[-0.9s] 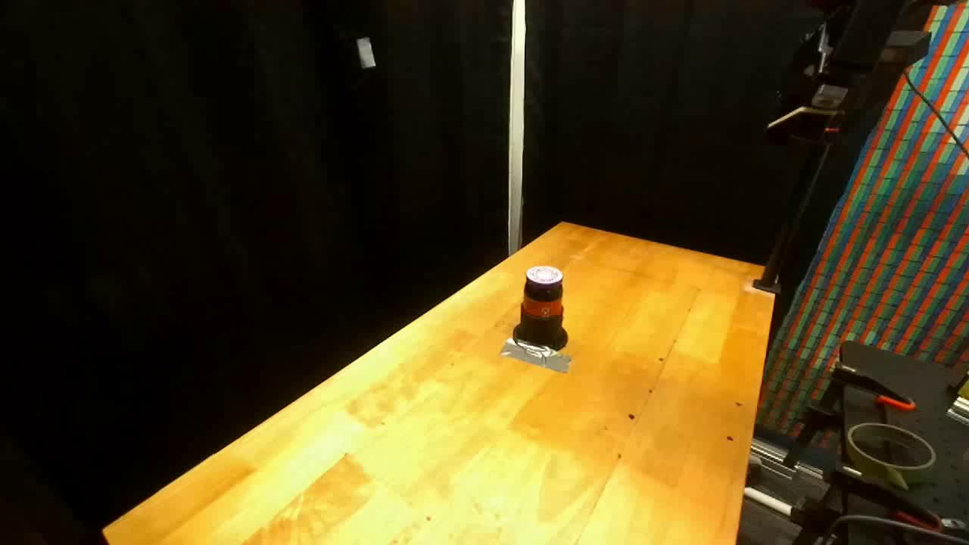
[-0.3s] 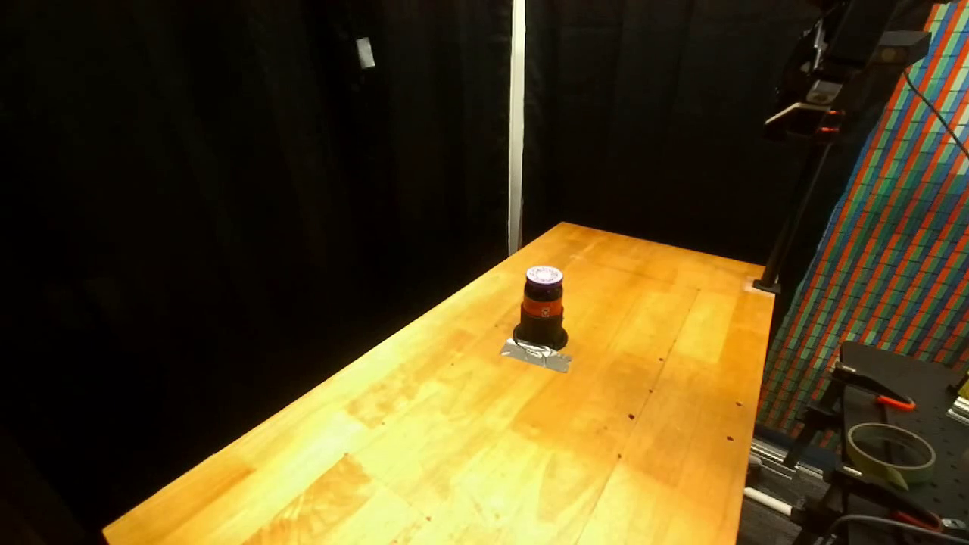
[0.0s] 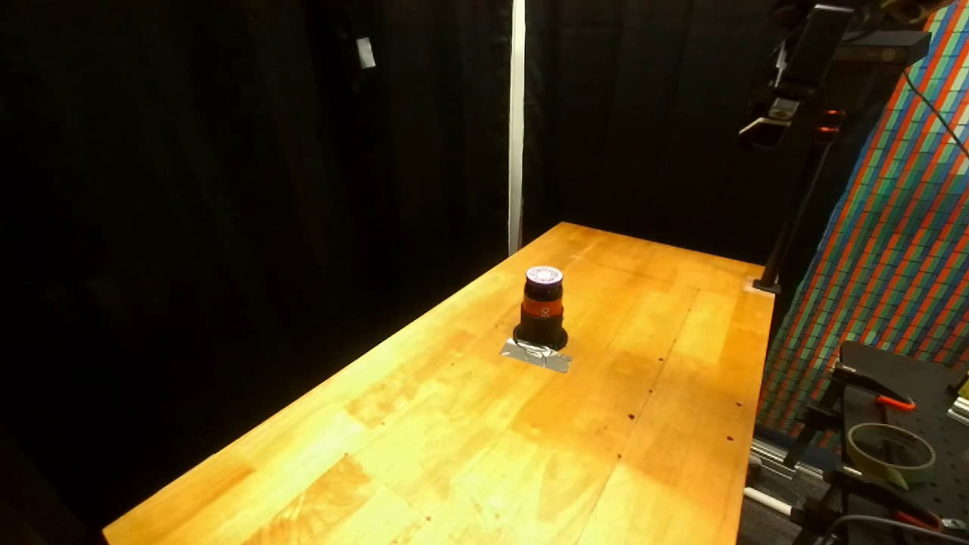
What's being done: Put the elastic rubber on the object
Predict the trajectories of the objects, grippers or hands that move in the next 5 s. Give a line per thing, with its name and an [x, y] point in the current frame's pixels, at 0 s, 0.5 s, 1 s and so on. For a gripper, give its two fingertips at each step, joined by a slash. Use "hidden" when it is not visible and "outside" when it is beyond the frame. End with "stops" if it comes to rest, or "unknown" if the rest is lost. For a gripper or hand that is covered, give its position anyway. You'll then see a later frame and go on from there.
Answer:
thin elastic rubber band: [753, 138] [662, 176] [583, 235] [550, 247] [533, 260] [530, 272] [535, 280] [541, 282] [547, 284] [551, 287] [553, 290]
gripper: [744, 148]/[760, 146] [664, 181]/[661, 187] [592, 228]/[580, 243] [553, 241]/[538, 260] [542, 252]/[526, 271] [540, 263]/[523, 283] [545, 271]/[528, 291] [553, 275]/[537, 295] [560, 278]/[545, 297] [569, 281]/[555, 302] [575, 291]/[566, 308]

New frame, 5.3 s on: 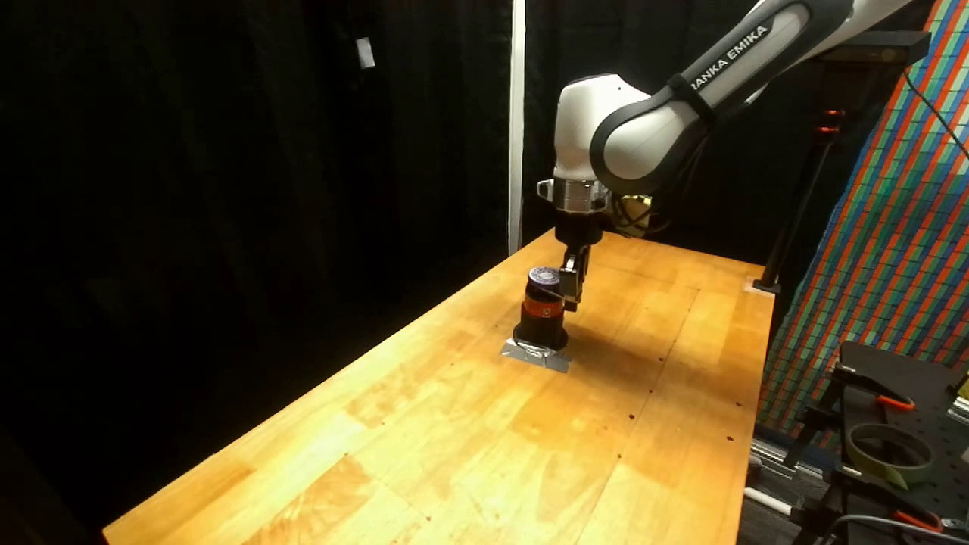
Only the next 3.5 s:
gripper: [575, 300]/[571, 310] [577, 302]/[575, 307] [578, 293]/[577, 298] [586, 292]/[586, 298] [592, 281]/[592, 288] [585, 274]/[585, 281] [601, 297]/[601, 302] [645, 299]/[648, 318]

